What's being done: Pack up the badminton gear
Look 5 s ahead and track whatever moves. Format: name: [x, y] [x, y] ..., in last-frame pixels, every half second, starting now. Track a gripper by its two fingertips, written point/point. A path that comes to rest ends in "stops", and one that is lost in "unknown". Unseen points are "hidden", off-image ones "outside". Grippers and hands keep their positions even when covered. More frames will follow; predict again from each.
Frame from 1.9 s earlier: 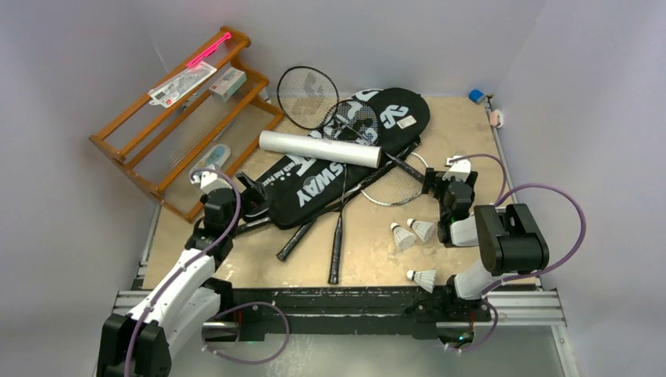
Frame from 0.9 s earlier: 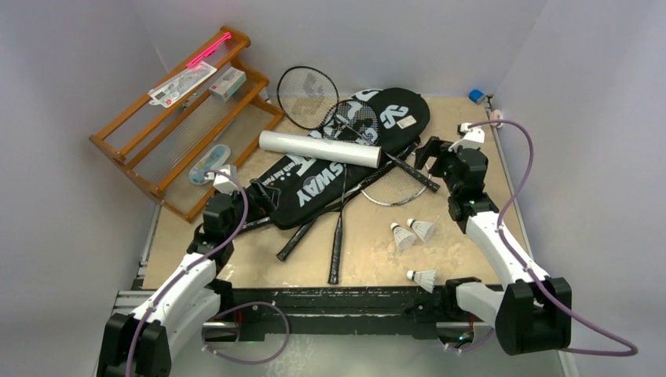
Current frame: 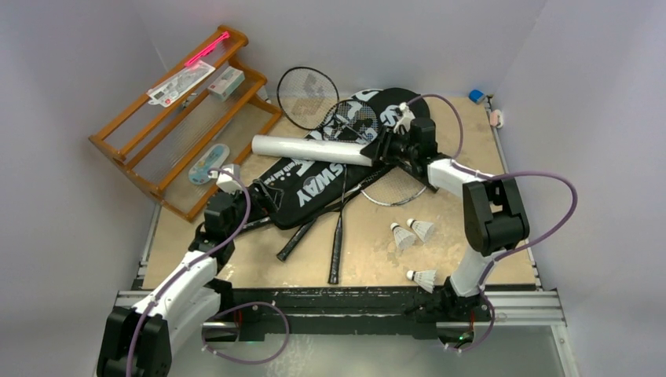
white shuttlecock tube: [314, 150] [325, 149] [323, 174] [314, 189] [308, 198] [305, 197] [309, 194] [311, 193] [310, 193] [308, 196] [307, 207]
robot's left gripper: [257, 194]/[282, 191] [258, 194]/[283, 190] [270, 207]/[281, 186] [283, 210]/[290, 183] [283, 209]/[288, 183] [273, 205]/[276, 189] [266, 190]/[284, 180] [258, 176]/[283, 177] [252, 164]/[280, 177] [273, 168]/[290, 194] [298, 185]/[301, 221]
robot's right gripper: [362, 151]/[370, 152] [361, 156]/[361, 156] [364, 188]/[364, 188] [359, 208]/[359, 208] [342, 228]/[342, 227] [342, 239]/[349, 225] [346, 241]/[363, 228] [330, 221]/[352, 205] [329, 228]/[347, 214] [331, 230]/[344, 219] [340, 230]/[351, 216]

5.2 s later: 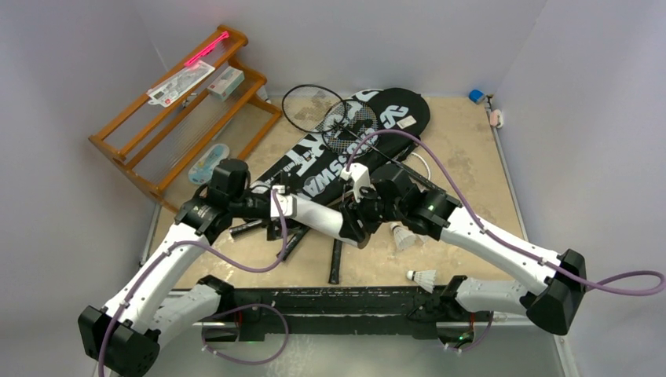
white shuttlecock tube: [307, 212] [304, 219] [301, 224] [298, 222] [295, 217] [293, 211] [294, 212] stops
white shuttlecock 1: [403, 236] [403, 236] [403, 236] [403, 236] [403, 236] [403, 236] [403, 236] hidden [378, 198] [368, 214] [351, 215]
robot's left gripper: [303, 194]/[303, 230] [305, 203]/[305, 236] [309, 207]/[308, 239] [308, 214]/[307, 235] [302, 208]/[305, 229] [298, 201]/[302, 222] [300, 202]/[303, 224] [302, 204]/[304, 226] stops
robot's right gripper: [341, 232]/[352, 218] [340, 236]/[350, 221] [336, 235]/[344, 220] [337, 224]/[355, 205] [396, 211]/[417, 210] [401, 235]/[415, 243] [398, 230]/[408, 236] [392, 210]/[392, 210] [384, 201]/[384, 201] [374, 219]/[374, 219] [348, 219]/[349, 217]

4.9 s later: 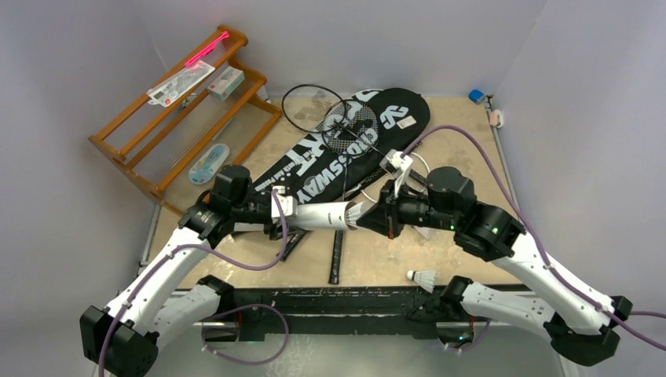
white shuttlecock 1: [352, 215] [350, 216] [348, 217] hidden [346, 217] hidden hidden hidden [339, 197] stops
white shuttlecock 2: [421, 228] [421, 228] [421, 228] [421, 228] [421, 228] hidden hidden hidden [421, 228] [420, 226] [409, 214]
robot's right gripper: [357, 219]/[357, 219] [342, 231]/[354, 212] [363, 221]/[363, 221] [347, 213]/[347, 213] [350, 212]/[350, 212] [357, 222]/[357, 222] [354, 221]/[355, 221] [377, 227]/[404, 225] [417, 212]/[444, 225] [414, 213]/[426, 219] [412, 207]/[412, 207]

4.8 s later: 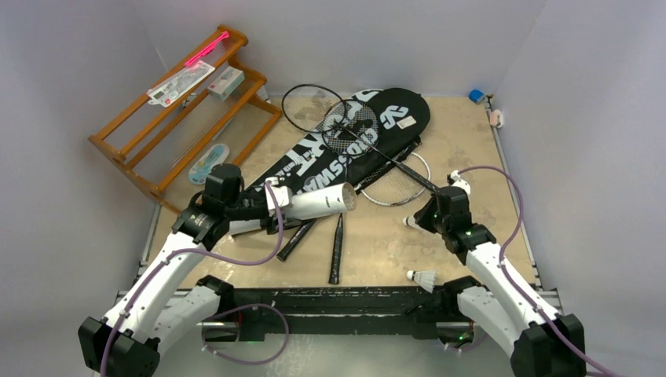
white shuttlecock 2: [418, 223] [389, 197] [383, 196] [374, 197] [353, 200] [346, 203] stops
robot's right gripper: [416, 214]/[416, 214] [394, 193]/[394, 193] [390, 204]/[390, 204] [379, 194]/[379, 194] [340, 207]/[343, 205] [340, 217]/[351, 199] [348, 217]/[354, 209] [360, 206]/[360, 206] [352, 199]/[352, 199] stops

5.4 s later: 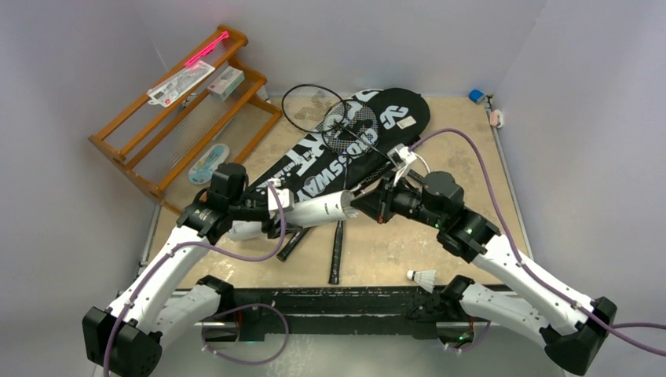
white shuttlecock 3: [423, 278] [423, 278] [423, 278] [421, 276] [419, 271] [415, 269] [407, 261] [392, 229] [369, 193] [355, 192] [349, 201]
robot's right gripper: [352, 201]/[352, 201] [378, 210]/[399, 209] [416, 249]/[446, 263] [407, 256]/[434, 272] [403, 250]/[420, 260] [400, 253]/[419, 260] [405, 255]/[405, 255] [396, 216]/[396, 216] [372, 186]/[372, 186] [360, 188]/[360, 188] [348, 206]/[348, 206]

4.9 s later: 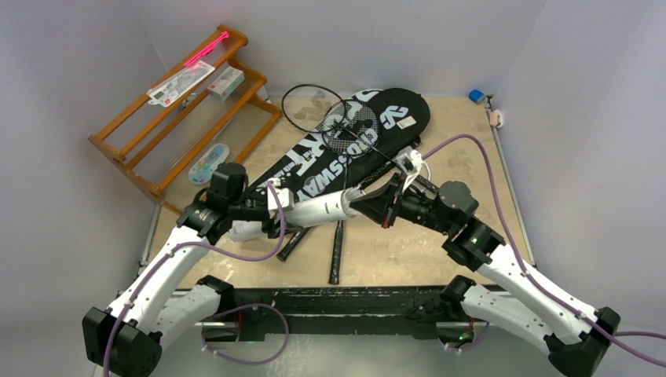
white shuttlecock tube: [292, 215] [292, 215] [292, 216] [293, 218] [295, 220] [294, 219] [293, 216] [289, 208] [289, 209] [303, 206] [352, 176]
robot's left gripper: [302, 206]/[303, 227] [302, 206]/[303, 228] [302, 206]/[303, 228] [304, 209]/[304, 231] [305, 210]/[305, 232] [305, 211]/[305, 233] [300, 202]/[302, 224] [285, 186]/[293, 207] [297, 199]/[300, 222] [301, 204]/[302, 227] [271, 172]/[288, 202]
robot's right gripper: [351, 201]/[351, 201] [353, 211]/[358, 203] [357, 199]/[357, 199] [345, 208]/[345, 208] [360, 207]/[360, 207] [345, 208]/[345, 208] [370, 202]/[370, 202] [359, 209]/[368, 203] [357, 202]/[366, 194] [347, 201]/[348, 200] [399, 188]/[399, 188]

